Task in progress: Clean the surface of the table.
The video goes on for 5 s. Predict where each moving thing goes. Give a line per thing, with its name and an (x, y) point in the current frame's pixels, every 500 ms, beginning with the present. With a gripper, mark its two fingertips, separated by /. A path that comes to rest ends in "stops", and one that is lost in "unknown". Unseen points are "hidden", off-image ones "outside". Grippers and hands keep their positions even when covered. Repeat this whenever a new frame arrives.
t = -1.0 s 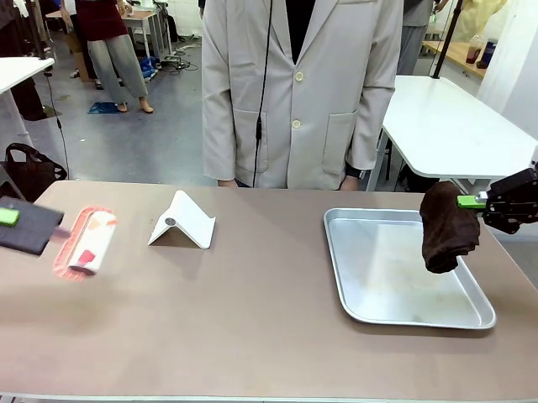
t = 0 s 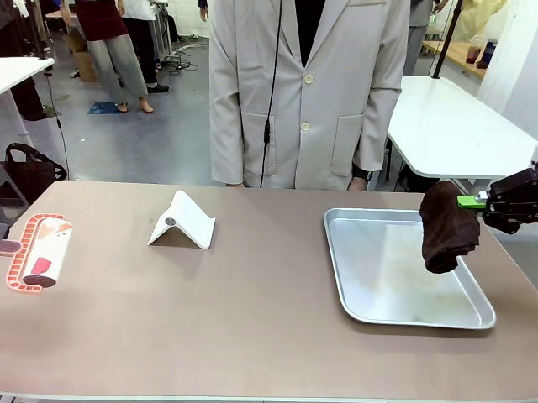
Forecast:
pink lint roller with black handle: (25, 250) (25, 250) (25, 250) (46, 234) (90, 207) (146, 178) (175, 190) (178, 191) (186, 201) (188, 203) (191, 204)
dark brown cloth: (448, 226) (448, 226) (448, 226) (439, 212) (394, 201) (304, 212) (284, 237) (287, 236) (287, 240) (285, 243) (284, 246)
robot's left gripper: outside outside outside outside (56, 182)/(54, 190) (122, 155)/(115, 163) (158, 167)/(150, 172) (163, 169)/(155, 174) (171, 178)/(163, 182) (178, 174)/(170, 178) (179, 181)/(171, 184)
robot's right gripper: (457, 207)/(458, 203) (457, 207)/(458, 203) (457, 207)/(458, 203) (459, 203)/(460, 199) (393, 173)/(393, 168) (304, 196)/(302, 193) (283, 221)/(280, 218) (286, 220)/(283, 218) (287, 227)/(285, 225) (284, 237)/(282, 235) (286, 237)/(283, 235)

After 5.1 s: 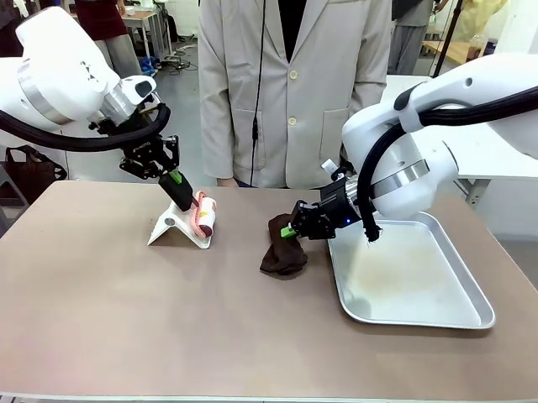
robot's left gripper: (180, 182)/(171, 185) (182, 185)/(174, 188) (182, 188)/(163, 194) (186, 180)/(152, 191) (180, 173)/(145, 185) (154, 165)/(119, 185) (92, 199)/(67, 228) (56, 195)/(52, 231) (42, 181)/(49, 218) stops
robot's right gripper: (285, 237)/(283, 235) (286, 237)/(284, 235) (291, 240)/(280, 232) (299, 243)/(278, 226) (302, 243)/(279, 224) (320, 225)/(301, 200) (367, 221)/(366, 184) (421, 224)/(437, 182) (427, 226)/(444, 185) stops

